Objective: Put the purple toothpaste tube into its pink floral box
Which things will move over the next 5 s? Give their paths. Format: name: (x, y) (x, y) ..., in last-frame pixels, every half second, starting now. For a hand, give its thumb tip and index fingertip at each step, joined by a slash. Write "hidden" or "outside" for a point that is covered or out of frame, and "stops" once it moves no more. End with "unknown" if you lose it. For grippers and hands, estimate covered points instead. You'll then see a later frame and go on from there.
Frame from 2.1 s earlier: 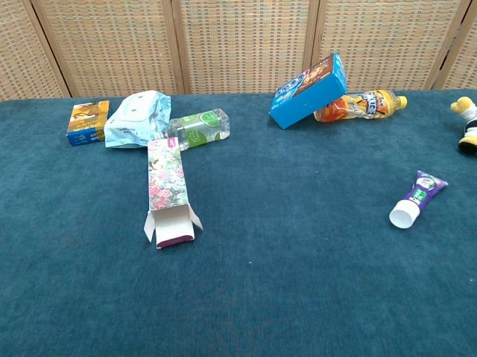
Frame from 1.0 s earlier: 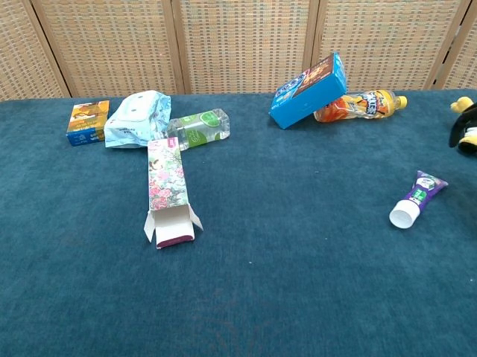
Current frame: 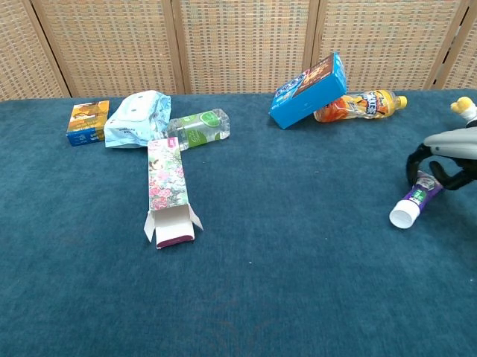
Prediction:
purple toothpaste tube: (417, 199) (433, 199) (433, 199) (433, 199) (433, 199) (432, 198) (435, 190) (453, 157) (461, 137) (464, 112) (465, 99)
left robot hand: outside outside outside outside outside outside outside outside (3, 135)/(75, 62) (86, 160)/(160, 119) (133, 184)/(206, 157)
right robot hand: (432, 164)/(412, 184) (476, 181)/(467, 177) (474, 174)/(454, 127) (460, 217)/(437, 170) (457, 215)/(442, 182) (456, 214)/(445, 189) (459, 210)/(452, 191) outside outside outside outside

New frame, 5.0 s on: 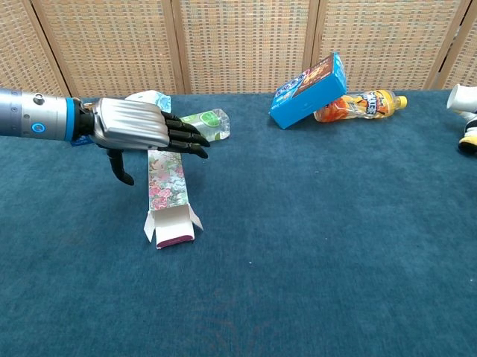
purple toothpaste tube: (465, 100) (469, 92) (470, 84) (469, 74) (461, 9) (419, 8) (382, 8) (380, 12) (382, 19) (382, 27) hidden
pink floral box: (169, 189) (169, 189) (177, 164) (193, 114) (218, 85) (264, 98) (293, 96) (306, 90) (323, 87) (338, 85) (346, 79)
left robot hand: (132, 183)/(206, 156) (146, 193)/(202, 176) (156, 173)/(187, 149) (171, 135)/(192, 92) (211, 118)/(210, 65) (256, 124)/(258, 78) (284, 122)/(285, 77) (300, 116)/(300, 72) (315, 115)/(313, 69) (333, 110)/(326, 67) (348, 104)/(337, 63)

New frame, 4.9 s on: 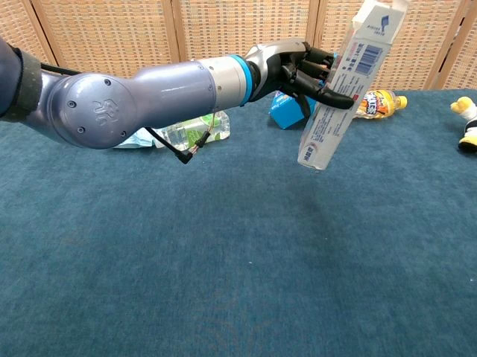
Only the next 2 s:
pink floral box: (348, 78) (329, 86) (244, 123) (212, 161) (212, 202)
left robot hand: (352, 103)/(339, 63) (326, 110)/(323, 64) (230, 147)/(247, 102) (198, 175)/(221, 131) (195, 190)/(234, 134)

